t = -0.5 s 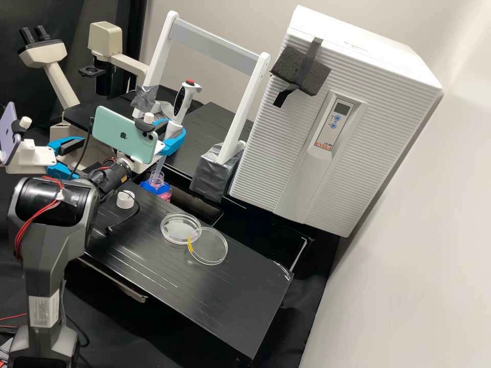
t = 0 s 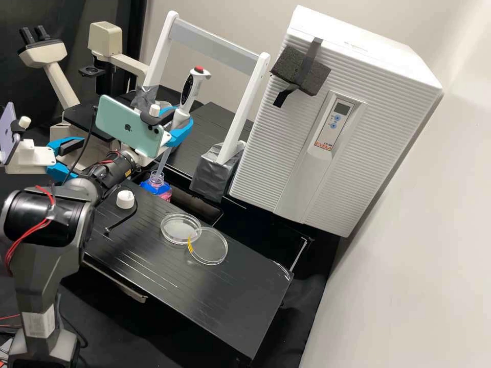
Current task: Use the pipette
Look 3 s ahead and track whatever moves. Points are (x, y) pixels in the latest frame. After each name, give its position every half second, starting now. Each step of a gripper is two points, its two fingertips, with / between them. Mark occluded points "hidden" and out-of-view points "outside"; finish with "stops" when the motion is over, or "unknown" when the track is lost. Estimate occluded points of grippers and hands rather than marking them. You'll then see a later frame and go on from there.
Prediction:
white pipette with red button: (181, 118) (191, 122) (201, 125) (201, 111) (202, 96) (202, 82) (194, 60)
robot's left gripper: (88, 180)/(76, 141) (82, 187)/(77, 147) (81, 192)/(80, 150) (80, 195)/(82, 154) (81, 182)/(76, 145) (78, 136)/(66, 106) (76, 122)/(59, 93)
robot's right gripper: (189, 120)/(176, 112) (193, 99)/(177, 90) (215, 133)/(199, 124) (213, 138)/(197, 129) (209, 130)/(194, 122) (209, 67)/(192, 60) (205, 62)/(189, 56)

